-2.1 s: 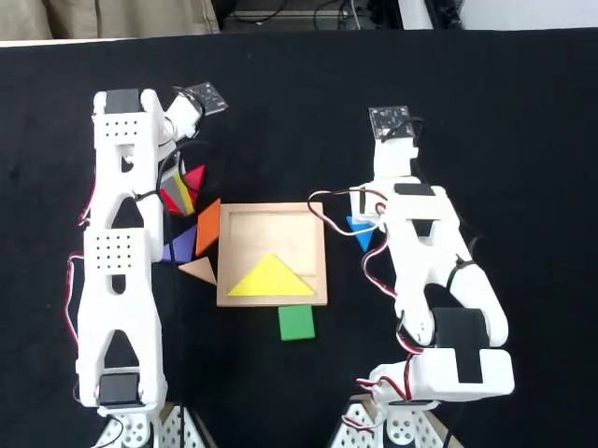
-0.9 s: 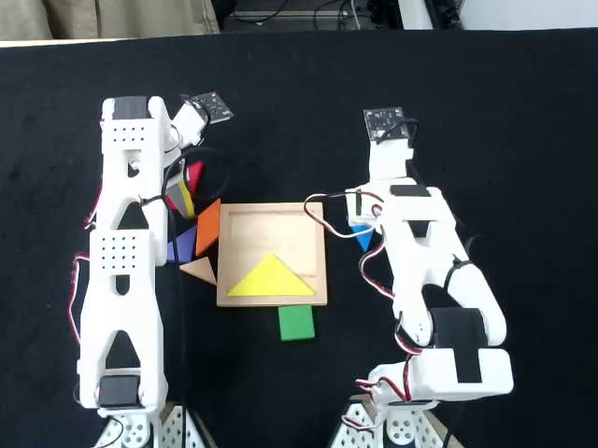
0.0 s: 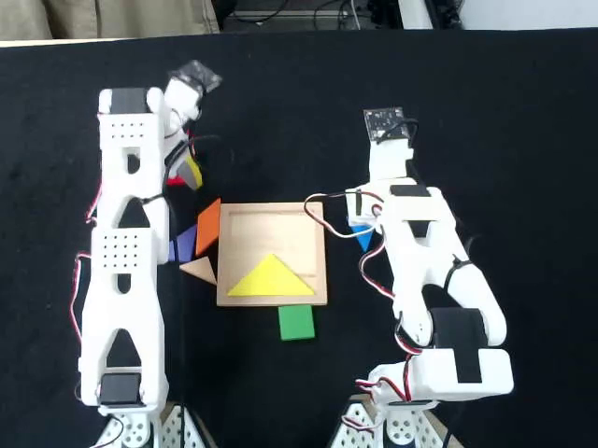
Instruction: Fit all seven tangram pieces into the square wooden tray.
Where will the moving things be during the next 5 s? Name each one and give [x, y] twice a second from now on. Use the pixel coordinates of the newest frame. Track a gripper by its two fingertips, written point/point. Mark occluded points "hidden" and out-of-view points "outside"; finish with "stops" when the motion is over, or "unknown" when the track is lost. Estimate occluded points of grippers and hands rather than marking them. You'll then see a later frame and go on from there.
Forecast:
large red triangle: [175, 164] [198, 193] [227, 219] [245, 235] [248, 238] [250, 240] [250, 241] [246, 245] [242, 252] stops
left gripper: [197, 189]/[159, 172] [233, 202]/[184, 196] [257, 226]/[213, 223] [272, 240]/[230, 239] [279, 245]/[227, 246] [259, 229]/[193, 241] [197, 188]/[126, 225] [155, 194]/[108, 248] [162, 196]/[112, 248] [167, 200]/[115, 249] [172, 206]/[116, 249]
right gripper: [384, 243]/[393, 243] [384, 243]/[393, 243] [387, 242]/[396, 242] [389, 242]/[398, 242] [389, 242]/[398, 242] [375, 239]/[384, 238] [333, 235]/[342, 231] [276, 239]/[284, 233] [278, 235]/[286, 229] [274, 232]/[282, 227] [266, 231]/[273, 225]

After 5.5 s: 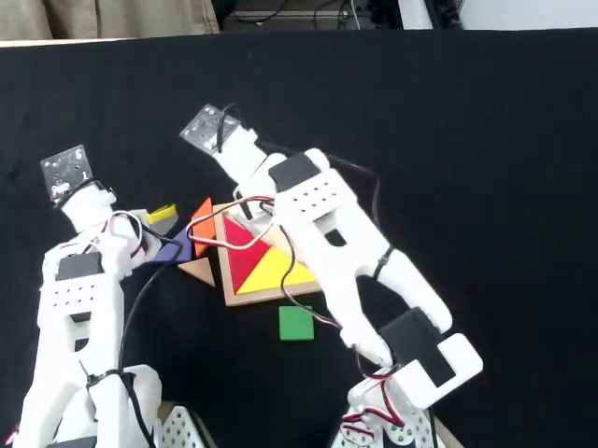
orange parallelogram: [204, 227] [203, 229] [203, 229] [202, 227] [202, 226] hidden hidden hidden [278, 189] [293, 215] [299, 232]
left gripper: [177, 211]/[118, 250] [126, 250]/[69, 286] [96, 273]/[39, 308] stops
right gripper: [257, 230]/[264, 223] [215, 238]/[231, 225] [190, 242]/[211, 225] [190, 239]/[214, 222] [190, 237]/[214, 220] [190, 233]/[212, 218] [208, 223]/[230, 210] [240, 209]/[261, 198] [270, 196]/[291, 186] [284, 222]/[305, 213] [288, 237]/[310, 228]

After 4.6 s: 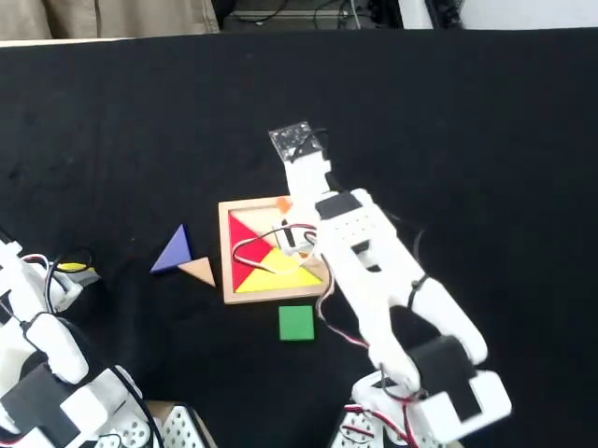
orange parallelogram: [296, 222] [300, 234] [301, 239] [303, 242] [304, 244] [304, 244] [305, 247] [308, 252] hidden hidden [308, 253]
left gripper: [97, 273]/[39, 308] [97, 273]/[39, 308] [97, 273]/[39, 308] [97, 273]/[39, 308] [97, 273]/[39, 308] [97, 273]/[39, 308] [97, 273]/[39, 308] [97, 273]/[39, 308] [97, 273]/[39, 308] [92, 274]/[36, 310] [73, 278]/[23, 318]
right gripper: [287, 229]/[307, 220] [289, 239]/[310, 231] [288, 241]/[312, 232] [292, 243]/[315, 234] [298, 245]/[320, 237] [288, 241]/[309, 231] [287, 247]/[305, 235] [294, 258]/[308, 246] [285, 261]/[299, 249] [242, 265]/[256, 251] [178, 262]/[195, 242]

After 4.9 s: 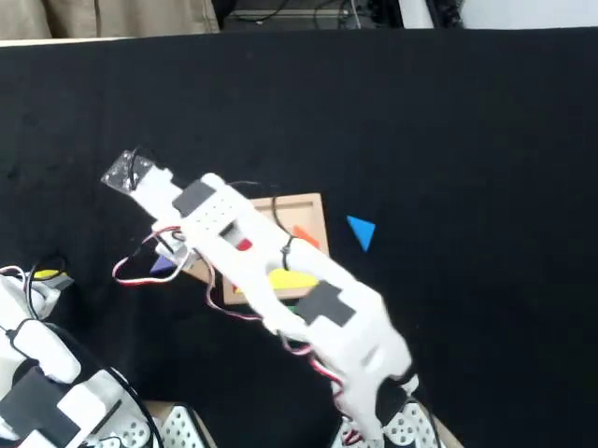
purple triangle: [175, 253] [172, 251] [176, 239] [174, 239] [173, 240] [173, 240] [174, 236] [174, 217] [220, 214] [277, 215] [322, 216]
right gripper: [180, 261]/[197, 242] [169, 265]/[187, 242] [169, 237]/[195, 218] [162, 242]/[193, 227] [157, 245]/[191, 232] [160, 245]/[189, 233] [163, 242]/[188, 230] [163, 224]/[188, 211] [209, 222]/[231, 206] [268, 224]/[285, 205] [314, 225]/[328, 204]

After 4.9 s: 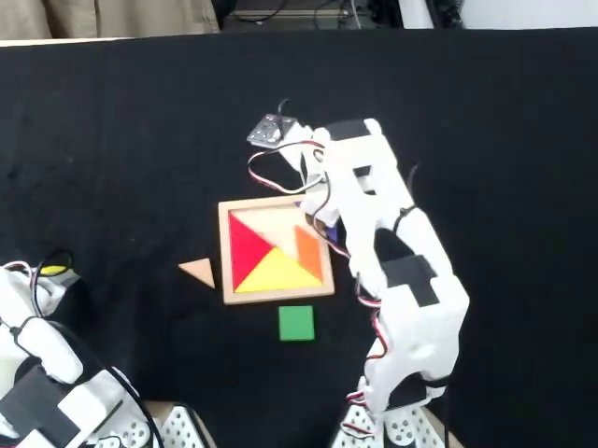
purple triangle: [323, 216] [317, 216] [311, 216] [305, 216] [300, 216] [295, 216] hidden hidden hidden hidden hidden
right gripper: [315, 225]/[329, 204] [310, 226]/[324, 205] [304, 228]/[319, 205] [298, 231]/[313, 205] [305, 241]/[317, 219] [306, 247]/[317, 231] [291, 249]/[302, 234] [291, 245]/[302, 231] [299, 240]/[310, 226] stops

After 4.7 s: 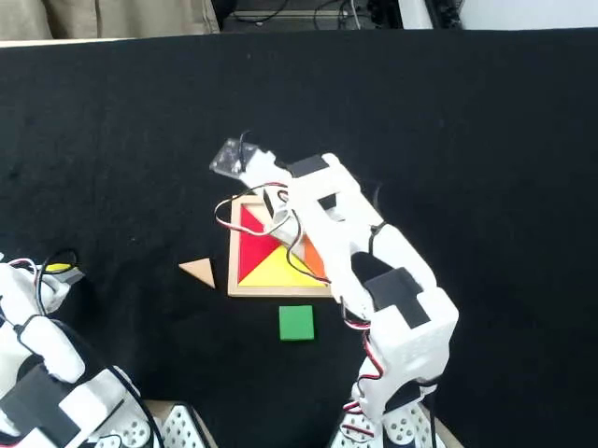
left gripper: [82, 273]/[30, 313] [88, 270]/[34, 308] [94, 268]/[39, 304] [134, 262]/[74, 287] [203, 258]/[137, 269] [223, 263]/[160, 274] [220, 263]/[158, 257] [199, 292]/[177, 249] [195, 301]/[190, 254] [202, 305]/[198, 259] [202, 302]/[199, 260]
right gripper: [293, 243]/[305, 229] [298, 237]/[310, 224] [303, 230]/[315, 219] [328, 232]/[341, 223] [372, 243]/[387, 239] [388, 250]/[404, 248] [387, 252]/[403, 250] [385, 249]/[401, 247] [397, 243]/[413, 243] stops

